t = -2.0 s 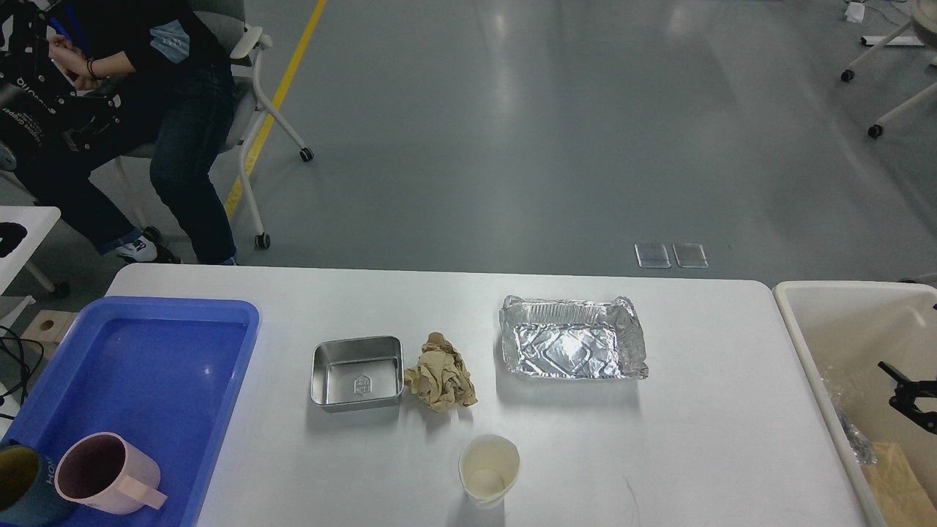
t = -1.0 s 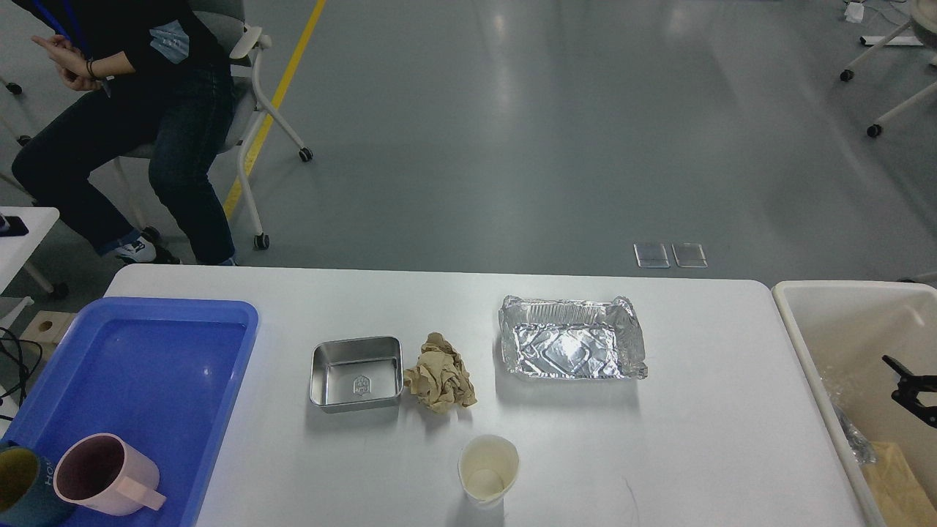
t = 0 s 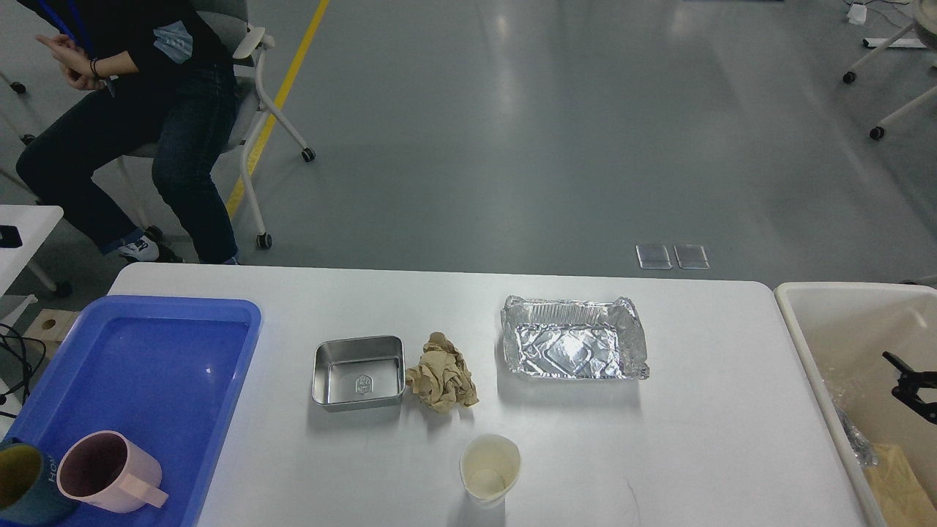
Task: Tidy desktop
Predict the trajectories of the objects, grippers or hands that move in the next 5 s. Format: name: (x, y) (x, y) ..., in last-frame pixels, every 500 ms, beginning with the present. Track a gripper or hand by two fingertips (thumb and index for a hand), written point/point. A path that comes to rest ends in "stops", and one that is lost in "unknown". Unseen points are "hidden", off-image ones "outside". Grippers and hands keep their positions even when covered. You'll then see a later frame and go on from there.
small stainless steel tray: (357, 373) (357, 373) (357, 373) (357, 373) (357, 373) (357, 373) (357, 373) (357, 373) (357, 373) (343, 373) (330, 347)
hand on the left: (54, 41)/(66, 76) (52, 41)/(64, 76) (53, 41)/(65, 76) (54, 41)/(66, 76) (53, 41)/(65, 76) (53, 41)/(64, 76) (53, 41)/(64, 76) (53, 43)/(61, 78) (51, 44)/(59, 79) (53, 62)/(59, 92) (53, 64)/(59, 94)
hand on the right: (57, 37)/(37, 37) (53, 38)/(31, 38) (54, 37)/(34, 38) (56, 37)/(35, 37) (55, 37)/(33, 38) (54, 37)/(32, 38) (54, 37)/(32, 38) (53, 40)/(31, 40) (51, 44)/(31, 44) (43, 60)/(29, 64) (42, 63)/(29, 67)
robot's left gripper: (17, 232)/outside (149, 221)/(86, 242) (228, 261)/(168, 278) (287, 329)/(229, 345) (310, 372)/(252, 389) (324, 371)/(269, 390) (327, 368)/(273, 390) (329, 371)/(285, 388) (314, 382)/(297, 388) (298, 388)/(298, 388) (289, 369)/(289, 369)
robot's right gripper: outside/(888, 345) outside/(887, 348) outside/(889, 353) outside/(887, 359) outside/(887, 364) outside/(888, 367) (936, 323)/(886, 375) stops

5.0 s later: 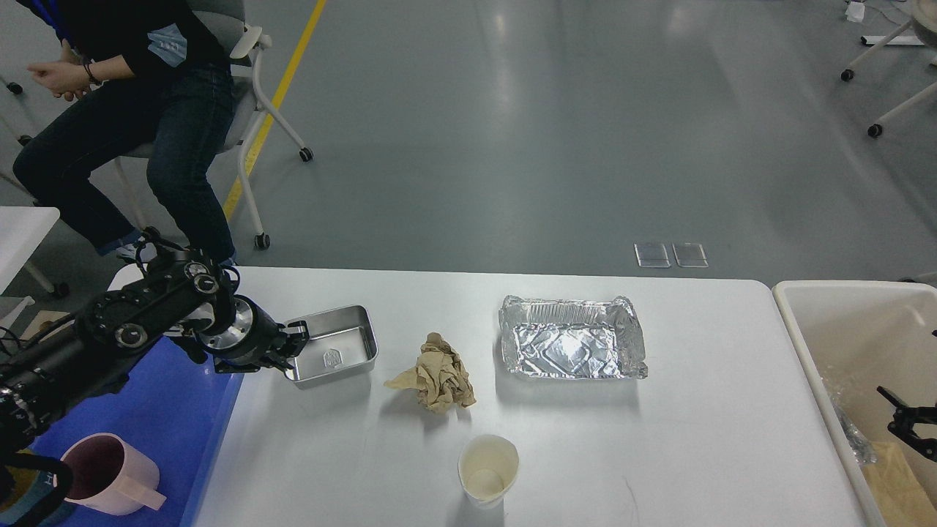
small stainless steel tray: (329, 346) (283, 215) (191, 96) (146, 167) (102, 252) (100, 315) (142, 338) (142, 356) (155, 368) stops
robot's left gripper: (288, 367)/(288, 367) (246, 246)/(246, 246) (151, 169)/(151, 169) (11, 280)/(11, 280) outside (52, 351)/(52, 351) (95, 369)/(95, 369) (99, 389)/(99, 389) (111, 404)/(110, 405) (131, 373)/(74, 419) (91, 276)/(43, 328)
robot's right gripper: (931, 328)/(881, 379) (930, 323)/(880, 374) (930, 323)/(880, 374) (927, 318)/(877, 369) (919, 320)/(871, 371) (896, 324)/(849, 374) (892, 326)/(845, 376) (879, 327)/(834, 377) (874, 327)/(830, 378) (874, 328)/(830, 379) (876, 321)/(832, 373)

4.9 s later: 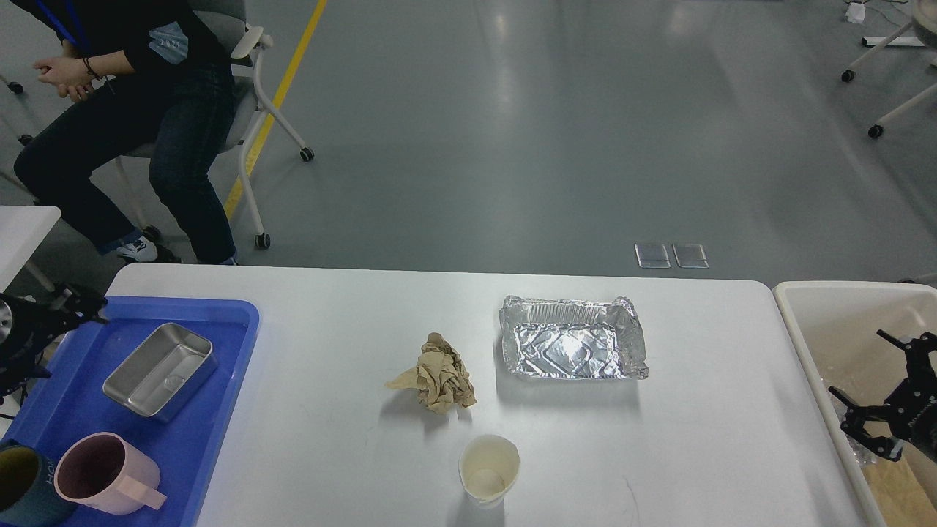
robot's left gripper: (95, 307)/(43, 358) (103, 207)/(69, 265) (169, 149)/(165, 215) (223, 155)/(265, 209) (241, 228)/(295, 253) (242, 226)/(297, 249) (244, 235)/(298, 258) (248, 258)/(302, 280) (257, 256)/(310, 277) stops
robot's right gripper: (876, 326)/(832, 377) (889, 306)/(845, 359) (889, 302)/(846, 356) (892, 300)/(851, 355) (890, 294)/(848, 349) (902, 279)/(854, 331) (927, 230)/(857, 274) (921, 228)/(850, 270) (851, 233)/(805, 288) outside/(935, 287) outside

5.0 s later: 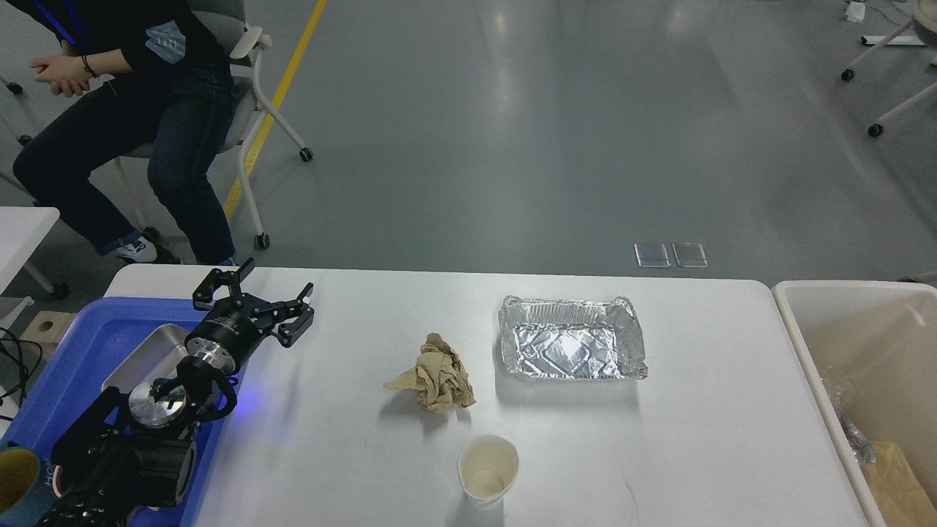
robot's left gripper: (262, 262)/(314, 285) (275, 267)/(325, 292) (285, 276)/(335, 300) (304, 283)/(353, 307) (312, 284)/(361, 308) (318, 285)/(367, 308) (313, 296)/(362, 318) (316, 299)/(365, 321) (316, 299)/(365, 322) (287, 319)/(335, 342) (293, 306)/(341, 329)
robot's right gripper: outside (889, 295)/outside outside outside outside outside/(905, 336) (899, 306)/outside (826, 341)/(880, 377) (859, 269)/(922, 296) (837, 275)/(893, 305) (852, 252)/(893, 294)

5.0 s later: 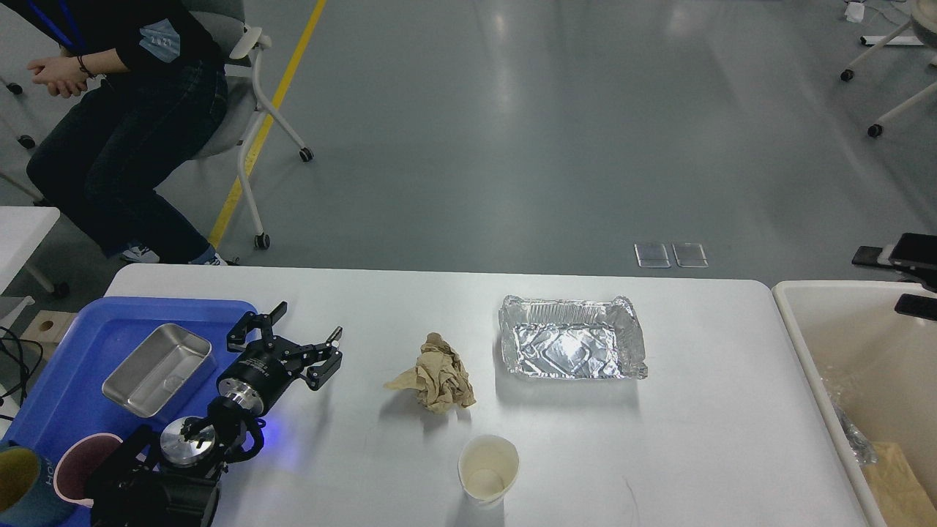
hand on the left: (48, 62)/(54, 92) (50, 62)/(56, 92) (50, 62)/(57, 92) (48, 62)/(54, 92) (64, 100)/(61, 119) outside outside outside outside outside outside
hand on the right: (41, 60)/(29, 67) (42, 59)/(29, 66) (44, 59)/(32, 66) (41, 59)/(29, 66) (77, 92)/(71, 109) (130, 167)/(134, 195) (132, 192)/(139, 224) (130, 213)/(136, 242) stops
robot's left gripper: (293, 306)/(342, 329) (307, 290)/(356, 314) (318, 294)/(366, 317) (320, 297)/(369, 319) (307, 310)/(356, 332) (305, 318)/(354, 339) (297, 328)/(346, 349) (284, 326)/(334, 345) stops
robot's right gripper: (852, 250)/(892, 293) (871, 275)/(919, 317) (873, 300)/(936, 332) (814, 311)/(876, 338) (719, 330)/(776, 345) (668, 334)/(723, 344) (643, 338)/(697, 354) (645, 341)/(699, 356) (647, 339)/(701, 357) (635, 279)/(679, 313) (635, 308)/(678, 342)

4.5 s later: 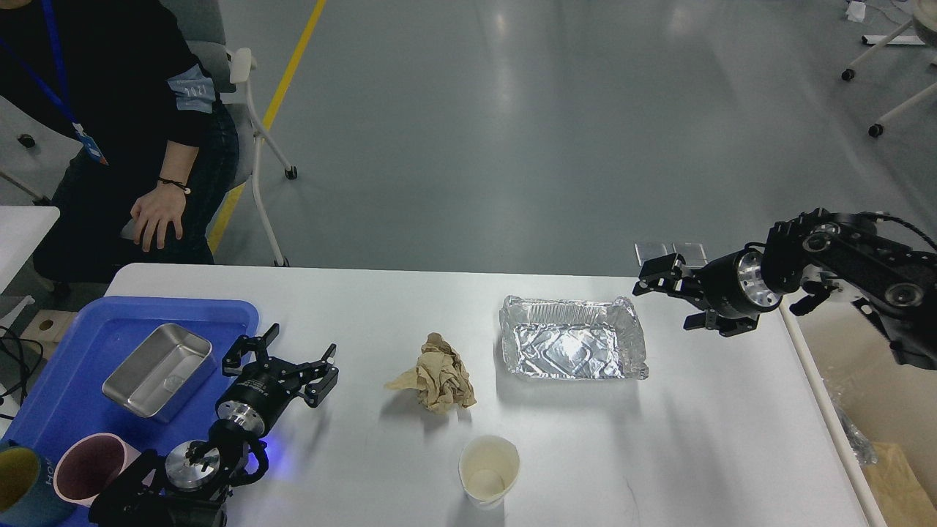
robot's left gripper: (285, 326)/(336, 346) (285, 326)/(336, 345) (286, 327)/(337, 346) (282, 333)/(333, 352) (283, 334)/(333, 353) (283, 340)/(333, 359) (282, 340)/(332, 359) (280, 340)/(330, 358) (264, 326)/(316, 346) (211, 264)/(271, 281) (208, 241)/(268, 259)
robot's right gripper: (635, 277)/(677, 312) (637, 313)/(682, 345) (635, 312)/(682, 340) (595, 316)/(641, 341) (597, 312)/(643, 335) (603, 318)/(649, 340) (600, 322)/(647, 344) (594, 332)/(625, 346) (611, 348)/(611, 348) (617, 345)/(617, 345) (650, 335)/(650, 335)

